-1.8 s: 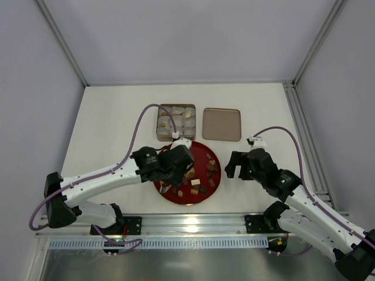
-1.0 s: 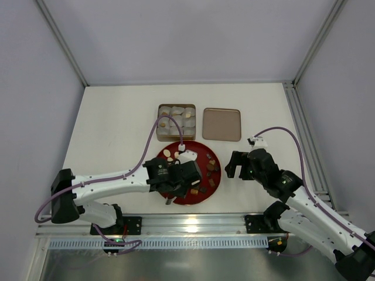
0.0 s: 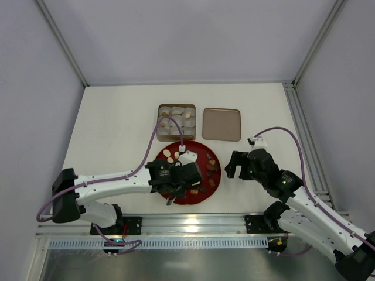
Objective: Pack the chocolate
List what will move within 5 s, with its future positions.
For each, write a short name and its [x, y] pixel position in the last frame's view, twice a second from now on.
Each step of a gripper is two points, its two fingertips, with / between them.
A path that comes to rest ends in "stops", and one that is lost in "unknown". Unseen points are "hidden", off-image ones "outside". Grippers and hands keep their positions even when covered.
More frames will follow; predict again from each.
metal tongs: [180, 190] [179, 189] [178, 181] [174, 149] [172, 136] [171, 127] [171, 128] [171, 128] stops
robot's left gripper: [177, 189]/[182, 191] [176, 188]/[181, 190] [175, 186]/[180, 188] [171, 148]/[176, 149] [168, 129]/[172, 130] [168, 128]/[172, 129] [168, 129]/[172, 130] [168, 128]/[172, 128] [168, 126]/[173, 127] stops

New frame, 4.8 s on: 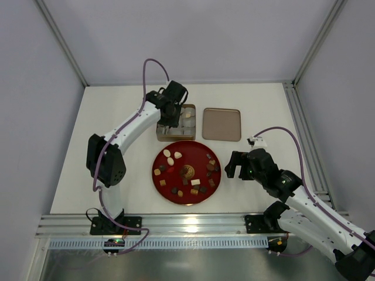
metal tongs: [171, 126] [170, 124] [169, 120] [175, 131] [174, 164] [172, 178] [170, 189] stops
robot's left gripper: [167, 125]/[173, 126] [166, 124]/[173, 125] [165, 121]/[172, 122] [169, 136]/[176, 138] [168, 166]/[175, 168] [165, 181]/[172, 184] [164, 189]/[172, 193] [163, 192]/[171, 196] [164, 194]/[171, 198] [165, 195]/[170, 197] [165, 193]/[169, 195]

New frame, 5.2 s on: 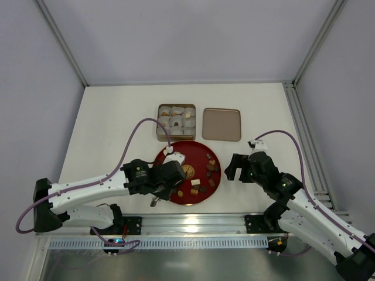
metal tongs: [170, 190] [172, 183] [175, 146] [180, 129] [182, 128] [182, 129] [182, 130] [182, 128] [182, 127] [181, 125] [177, 124]
robot's left gripper: [165, 191]/[170, 194] [168, 183]/[173, 185] [169, 149]/[174, 151] [179, 131]/[183, 132] [180, 130]/[185, 131] [180, 131]/[184, 133] [178, 131]/[184, 133] [178, 128]/[186, 131] [176, 128]/[185, 130] [175, 127]/[185, 130] [169, 124]/[180, 127]

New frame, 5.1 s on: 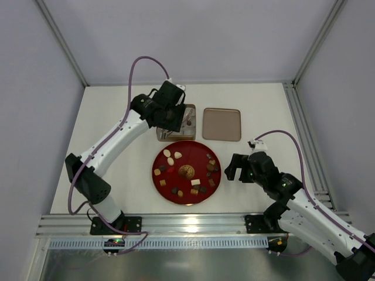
metal tongs: [177, 124] [160, 140] [131, 134] [119, 129] [119, 133] stops
robot's left gripper: [168, 126]/[178, 128] [150, 143]/[162, 145] [121, 145]/[133, 143] [111, 135]/[121, 130] [113, 141]/[127, 134] [113, 143]/[128, 135] [111, 131]/[127, 123] [147, 146]/[165, 143] [160, 155]/[178, 156] [175, 148]/[192, 149] [189, 138]/[206, 139]
robot's right gripper: [226, 171]/[244, 172] [225, 171]/[244, 172] [223, 171]/[241, 172] [220, 167]/[239, 168] [219, 167]/[238, 167] [219, 166]/[237, 166] [227, 150]/[247, 154] [235, 129]/[252, 135] [235, 126]/[246, 130] [239, 127]/[247, 129] [239, 129]/[245, 131]

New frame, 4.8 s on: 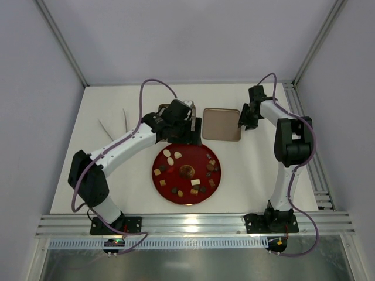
bronze square tin lid: [221, 125] [221, 124] [223, 127] [227, 131] [229, 131] [228, 131] [228, 131] [221, 134] [212, 137] [209, 144] [211, 142]
robot's left gripper: [183, 142]/[201, 143] [195, 135]/[212, 137] [200, 129]/[216, 131] [201, 128]/[216, 130] [205, 129]/[219, 130] [208, 129]/[222, 128] [216, 132]/[219, 131] [213, 130]/[214, 130] [201, 135]/[203, 135] [198, 143]/[199, 142] [199, 142]/[200, 141]
robot's right gripper: [239, 128]/[245, 130] [240, 129]/[243, 130] [240, 131]/[240, 131] [246, 137]/[246, 137] [249, 136]/[249, 136] [248, 139]/[248, 139] [246, 143]/[246, 143] [231, 136]/[246, 138] [201, 164]/[215, 153] [204, 156]/[213, 147] [207, 152]/[208, 151]

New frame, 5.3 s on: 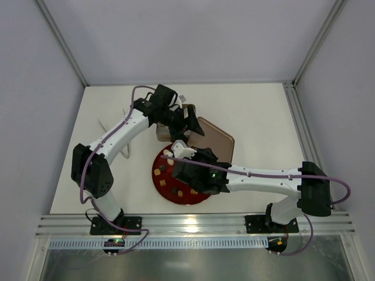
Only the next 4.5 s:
bronze square tin lid: [212, 141] [202, 128] [185, 102] [169, 107] [172, 105] [173, 111] [175, 113] [175, 116] [177, 117] [178, 118]
robot's left gripper: [190, 142]/[204, 134] [155, 91]/[167, 79] [139, 103]/[154, 95] [141, 111]/[156, 105] [143, 115]/[158, 109] [145, 117]/[159, 111] [146, 118]/[160, 112] [147, 119]/[161, 113] [150, 124]/[164, 118] [151, 124]/[165, 119]
robot's right gripper: [208, 149]/[209, 148] [205, 139]/[206, 138] [181, 100]/[182, 100] [174, 104]/[175, 105] [178, 104]/[178, 105] [179, 108]/[179, 109] [180, 110]/[180, 110] [180, 113]/[181, 114] [184, 111]/[185, 114] [189, 113]/[191, 117]

